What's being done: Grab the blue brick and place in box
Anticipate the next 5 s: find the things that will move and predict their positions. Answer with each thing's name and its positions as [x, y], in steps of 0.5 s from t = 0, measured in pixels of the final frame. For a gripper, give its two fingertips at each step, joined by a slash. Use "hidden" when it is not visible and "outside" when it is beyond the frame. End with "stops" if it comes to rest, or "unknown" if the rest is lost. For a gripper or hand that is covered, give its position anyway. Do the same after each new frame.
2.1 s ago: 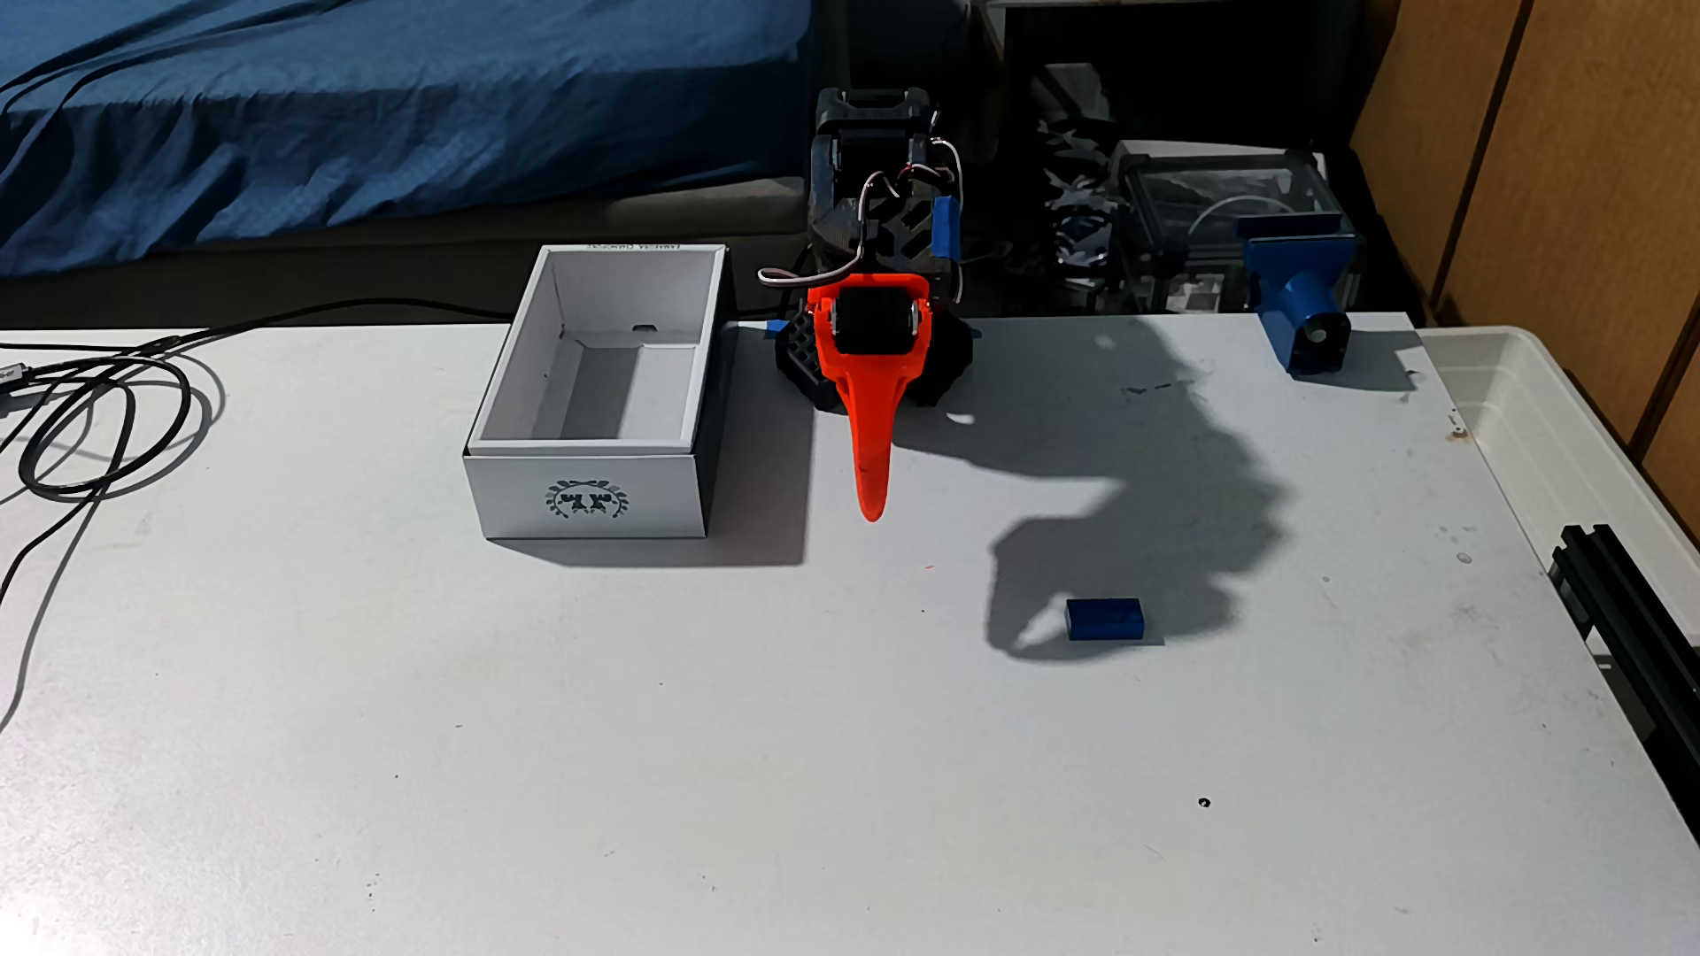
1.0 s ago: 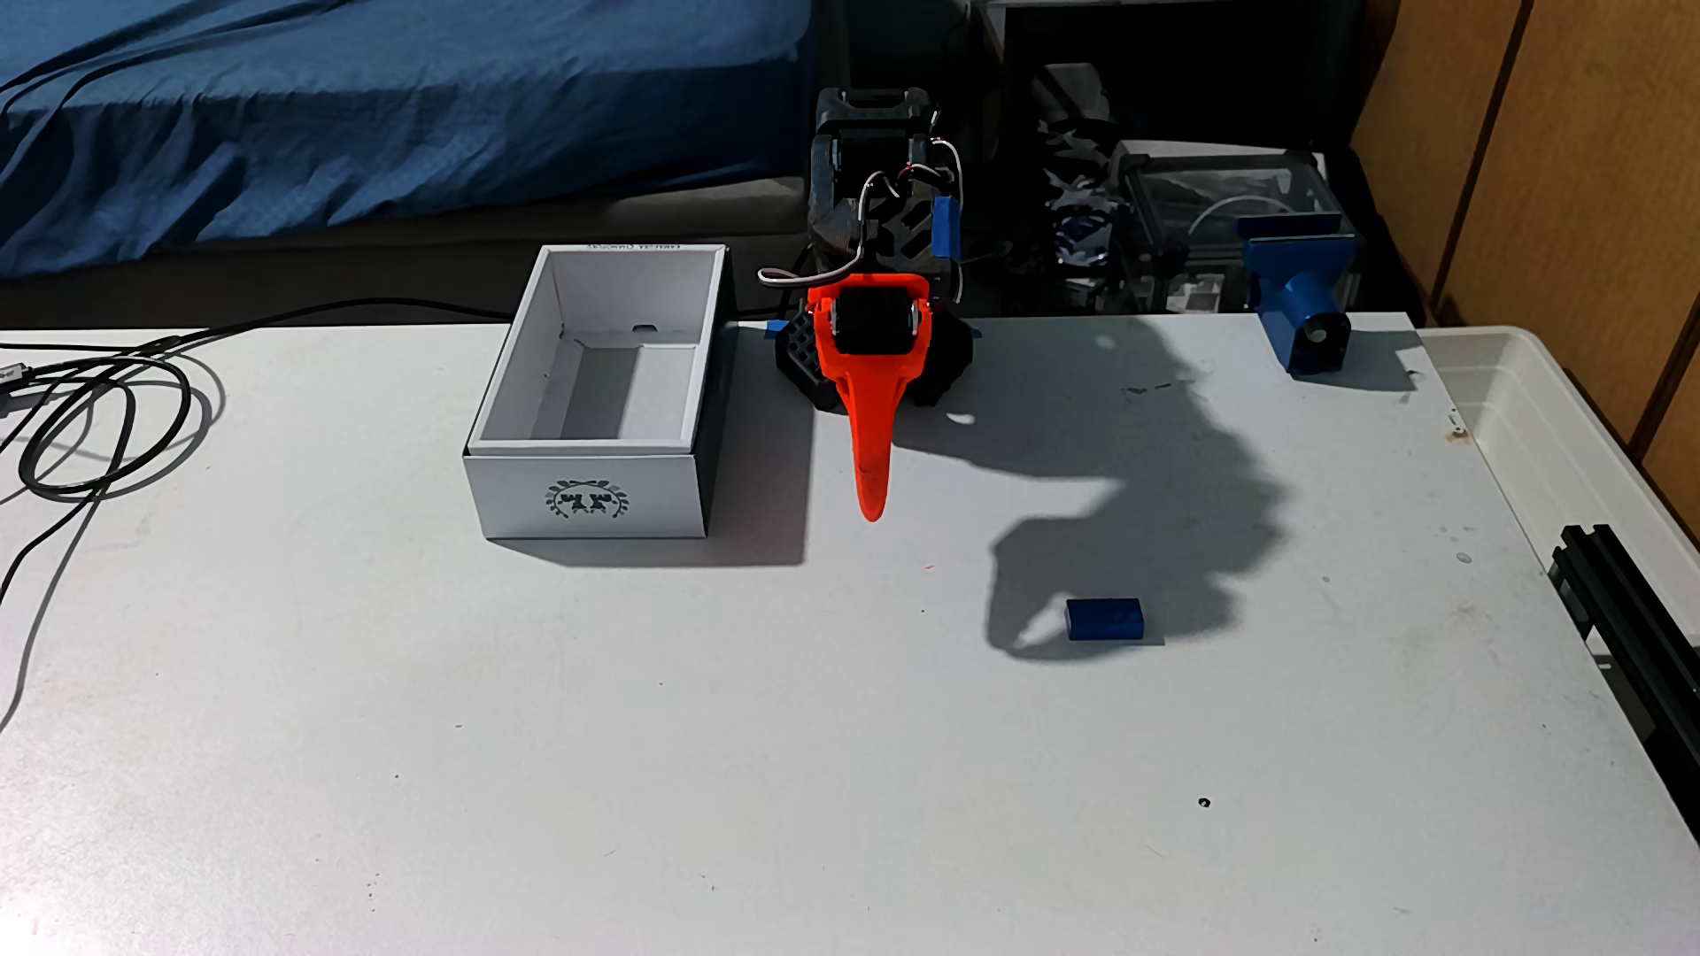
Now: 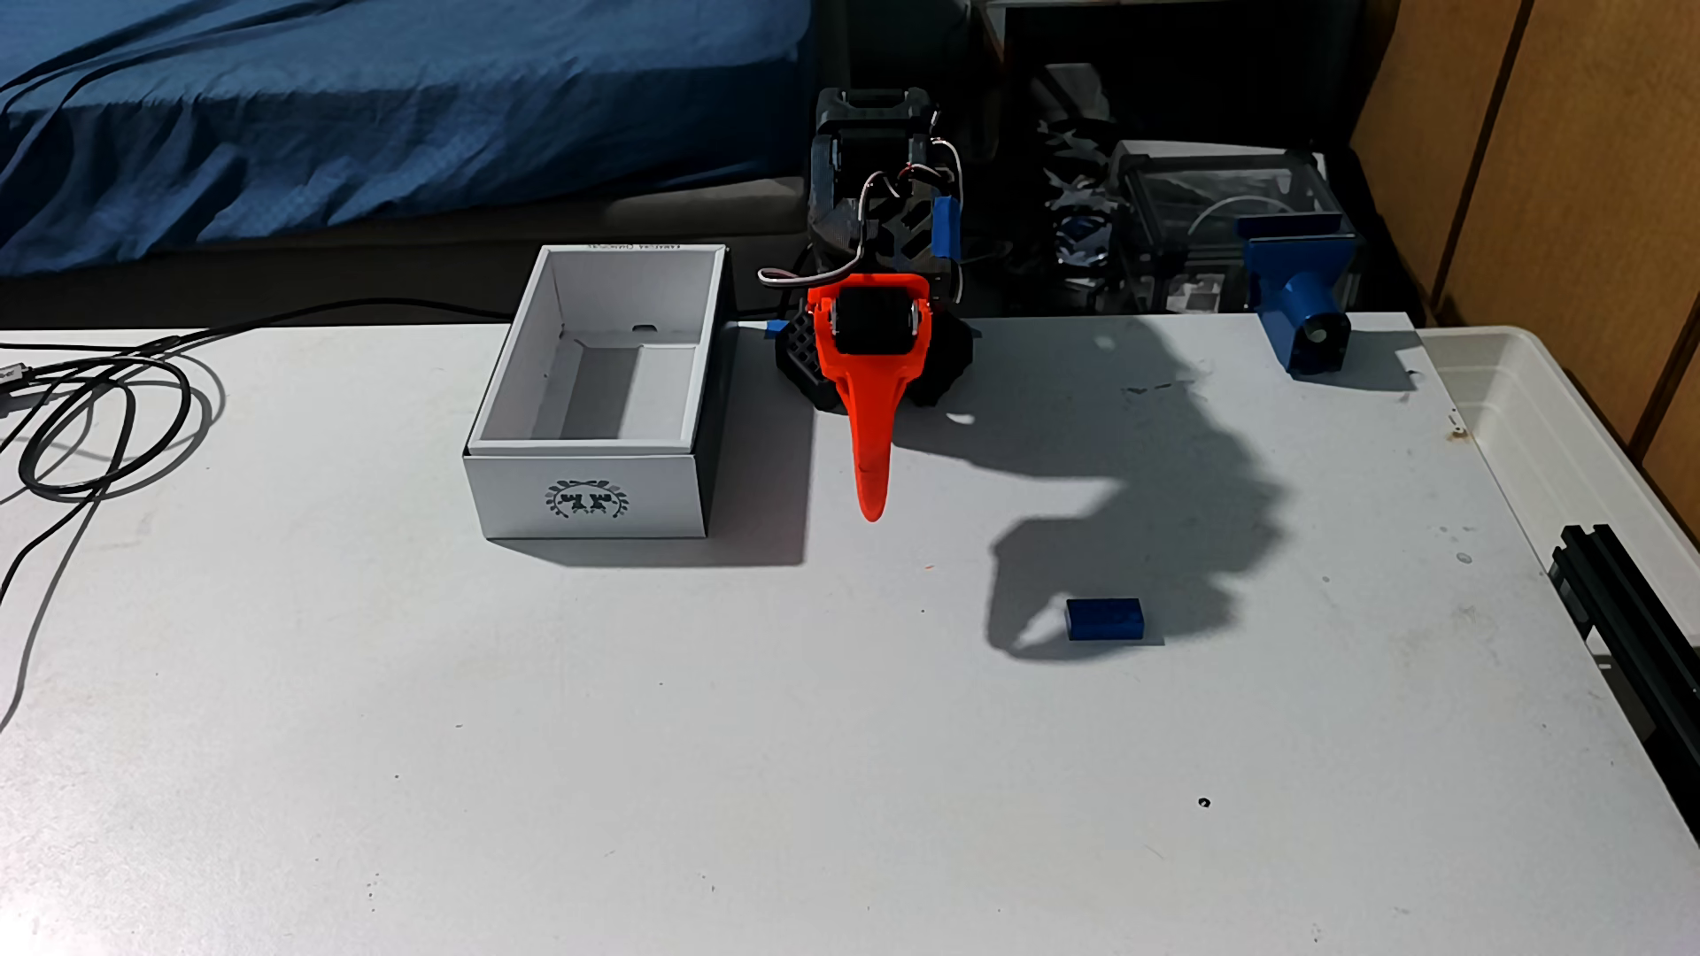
gripper: [872, 519]/[872, 519] [872, 519]/[872, 519] [872, 519]/[872, 519] [872, 519]/[872, 519] [872, 518]/[872, 518] [873, 510]/[873, 510] [782, 399]/[782, 399] [747, 345]/[747, 345] [692, 348]/[692, 348] [705, 463]/[705, 463] [781, 480]/[781, 480]

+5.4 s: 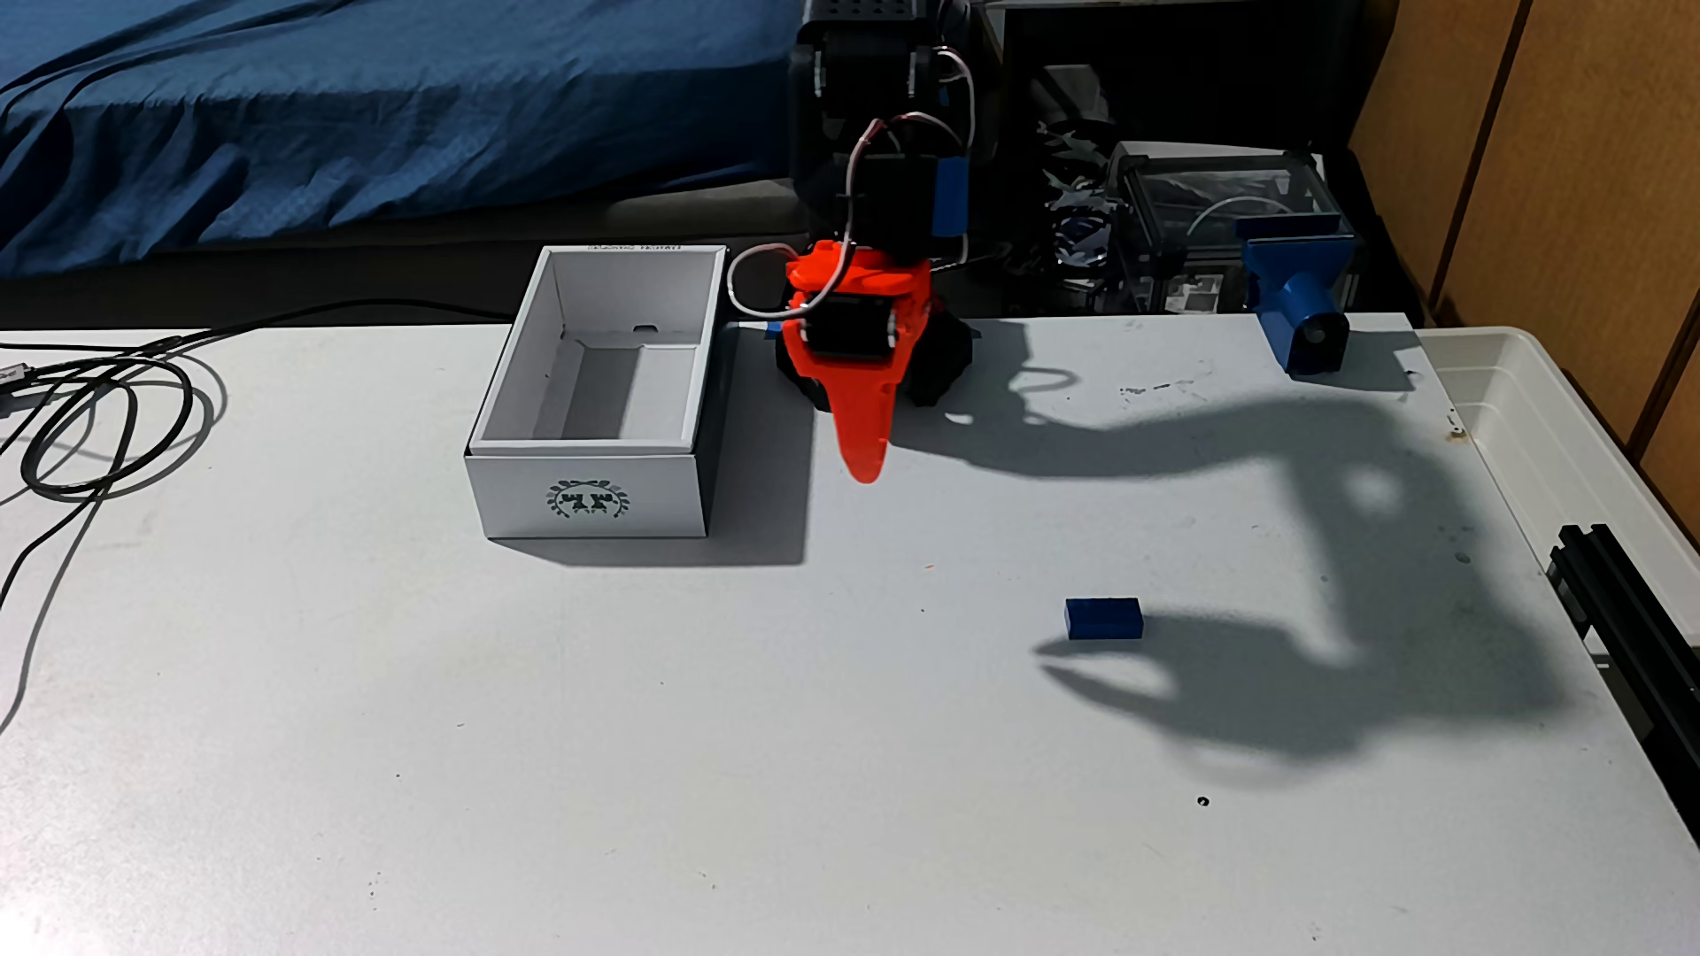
gripper: [870, 487]/[870, 487] [971, 460]/[971, 460] [1036, 440]/[1036, 441] [1084, 498]/[1084, 498] [1094, 537]/[1094, 537] [1060, 550]/[1060, 550] [1067, 578]/[1067, 578] [1107, 570]/[1107, 570] [1094, 576]/[1095, 591] [1098, 582]/[1102, 613] [1088, 597]/[1097, 629]

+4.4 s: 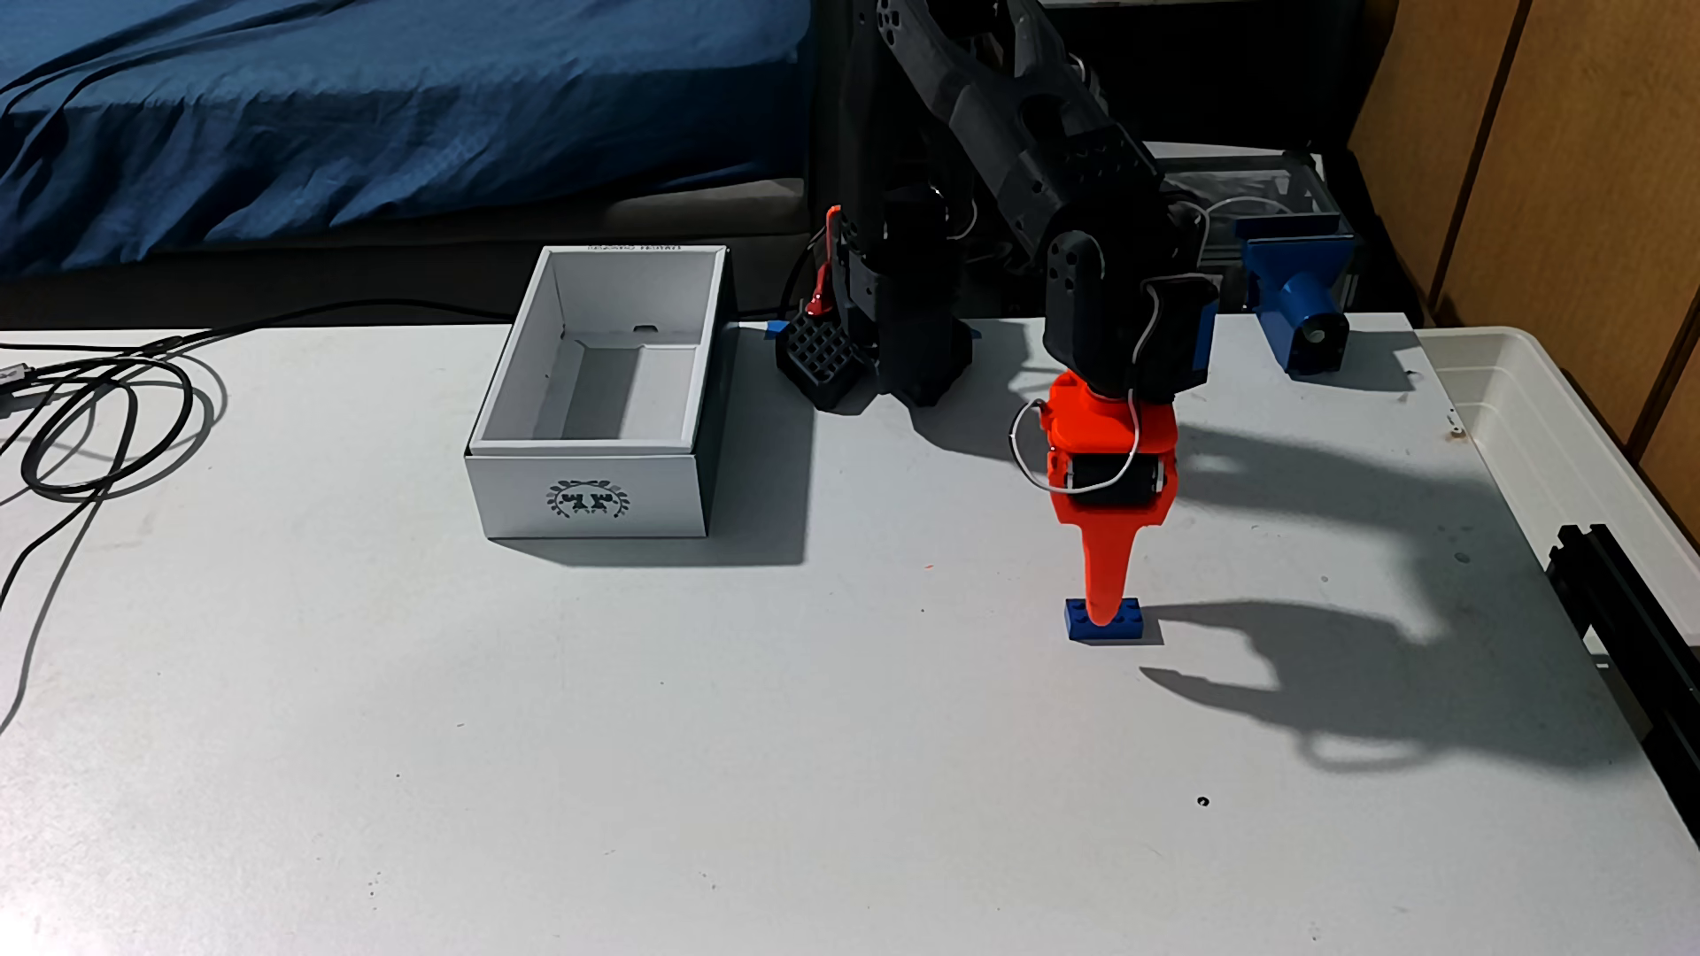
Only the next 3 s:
blue brick: [1105, 619] [1105, 619] [1105, 619] [1102, 611] [1100, 605] [1087, 615] [1068, 629]
gripper: [1097, 581]/[1101, 610] [1090, 596]/[1099, 627] [1086, 598]/[1096, 628] [1089, 597]/[1092, 608] [1089, 596]/[1092, 608] [1076, 602]/[1079, 614] [1027, 614]/[1026, 626]

